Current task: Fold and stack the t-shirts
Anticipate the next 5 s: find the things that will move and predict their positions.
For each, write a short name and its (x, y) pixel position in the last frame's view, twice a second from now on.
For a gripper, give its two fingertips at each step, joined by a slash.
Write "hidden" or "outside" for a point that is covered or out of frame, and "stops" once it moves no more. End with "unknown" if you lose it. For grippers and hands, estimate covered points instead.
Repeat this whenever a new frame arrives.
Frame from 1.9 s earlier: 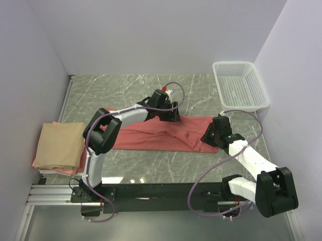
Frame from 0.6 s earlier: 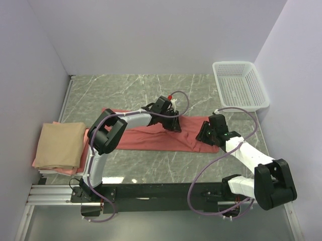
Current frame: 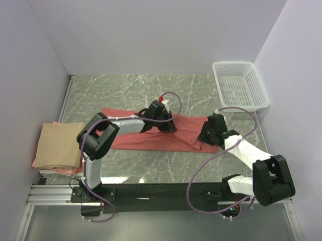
robot's left gripper: (175, 130)/(176, 130) (175, 131)/(176, 131) (176, 131)/(176, 131) (176, 131)/(177, 131) (177, 129)/(178, 129) (174, 125)/(177, 125) (174, 119)/(179, 119) (172, 123)/(178, 123) (176, 126)/(179, 126) (177, 124)/(178, 124) (178, 119)/(178, 119)
robot's right gripper: (198, 138)/(204, 140) (198, 139)/(202, 140) (199, 141)/(202, 142) (201, 138)/(201, 138) (204, 130)/(204, 130) (205, 130)/(205, 130) (205, 128)/(205, 128) stops

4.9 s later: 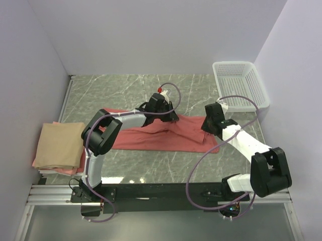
red t-shirt: (158, 132) (158, 132) (158, 132) (158, 132) (158, 132) (158, 132) (158, 132) (158, 132) (156, 134) (158, 136) (166, 136)
robot's left gripper: (178, 119)/(178, 119) (172, 121)/(174, 121) (164, 113)/(171, 112) (172, 121)/(172, 121) (170, 132)/(170, 132) (165, 128)/(170, 128) (135, 132)/(139, 131) (132, 139)/(133, 139) (141, 141)/(142, 141) (155, 148)/(155, 148) (181, 147)/(182, 147)
robot's right gripper: (205, 127)/(205, 127) (204, 118)/(204, 118) (199, 115)/(208, 118) (194, 123)/(199, 125) (194, 132)/(199, 134) (194, 132)/(199, 134) (196, 131)/(201, 134) (189, 133)/(195, 135) (184, 125)/(189, 127) (175, 109)/(181, 110) (169, 96)/(175, 96)

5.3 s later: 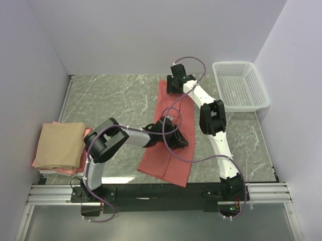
red t-shirt: (170, 136) (170, 136) (170, 137) (171, 139) (171, 136) (171, 131) (171, 130) (169, 127) (164, 122) stops
robot's left gripper: (184, 147)/(188, 144) (170, 144)/(173, 143) (162, 164)/(165, 165) (163, 174)/(169, 174) (154, 129)/(159, 127) (148, 102)/(154, 99) (153, 98)/(157, 96) (151, 95)/(152, 95) (138, 89)/(144, 85) (124, 101)/(128, 98) (131, 155)/(136, 152)
robot's right gripper: (168, 93)/(175, 93) (171, 76)/(178, 77) (176, 103)/(183, 105) (174, 109)/(181, 110) (171, 103)/(176, 104) (165, 98)/(175, 99) (169, 95)/(179, 96) (176, 95)/(186, 98) (178, 103)/(188, 106) (184, 123)/(194, 126) (189, 151)/(195, 153)

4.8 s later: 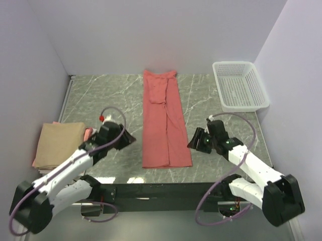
red t-shirt: (164, 122) (164, 122) (164, 122) (164, 122) (164, 124) (163, 124) (162, 116) (162, 110) stops
robot's left gripper: (130, 142)/(135, 139) (136, 163)/(142, 160) (140, 166)/(145, 164) (143, 166)/(146, 165) (147, 171)/(147, 171) (150, 159)/(150, 159) (151, 132)/(151, 132) (148, 118)/(148, 118) (146, 115)/(146, 115) (142, 114)/(146, 111) (144, 106)/(144, 106)
robot's right gripper: (188, 146)/(196, 148) (189, 156)/(195, 158) (188, 160)/(193, 162) (187, 162)/(191, 164) (186, 166)/(186, 166) (185, 154)/(185, 154) (172, 128)/(172, 128) (175, 111)/(175, 111) (177, 111)/(177, 111) (177, 108)/(181, 110) (173, 107)/(178, 109)

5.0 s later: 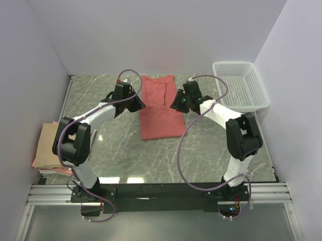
red t-shirt: (162, 108) (162, 108) (165, 106) (164, 108) (162, 115) (159, 125) stops
robot's left gripper: (145, 107)/(145, 107) (154, 107)/(154, 107) (149, 109)/(149, 109) (148, 104)/(148, 104) (143, 108)/(144, 107) (142, 125)/(142, 125) (144, 128)/(144, 128) (144, 127)/(144, 127) (138, 122)/(141, 120) (136, 93)/(142, 91) (135, 94)/(143, 92)
robot's right gripper: (171, 107)/(176, 109) (158, 110)/(161, 112) (163, 107)/(165, 109) (162, 110)/(163, 112) (159, 118)/(161, 120) (154, 133)/(156, 135) (160, 127)/(162, 129) (172, 125)/(174, 127) (177, 126)/(179, 127) (178, 107)/(181, 108) (174, 96)/(178, 98)

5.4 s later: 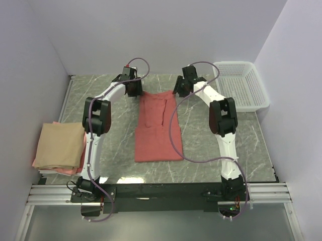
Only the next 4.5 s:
robot's left gripper: (137, 96)/(143, 95) (140, 96)/(143, 95) (141, 95)/(141, 95) (137, 94)/(137, 94) (132, 97)/(137, 94) (141, 101)/(145, 100) (141, 102)/(141, 102) (140, 102)/(140, 102) (140, 102)/(140, 102) (131, 100)/(137, 98)
robot's right gripper: (173, 94)/(179, 96) (170, 97)/(175, 98) (175, 98)/(175, 98) (176, 95)/(176, 95) (176, 93)/(181, 94) (174, 100)/(179, 101) (174, 102)/(178, 103) (176, 106)/(177, 106) (177, 105)/(177, 105) (177, 104)/(184, 106)

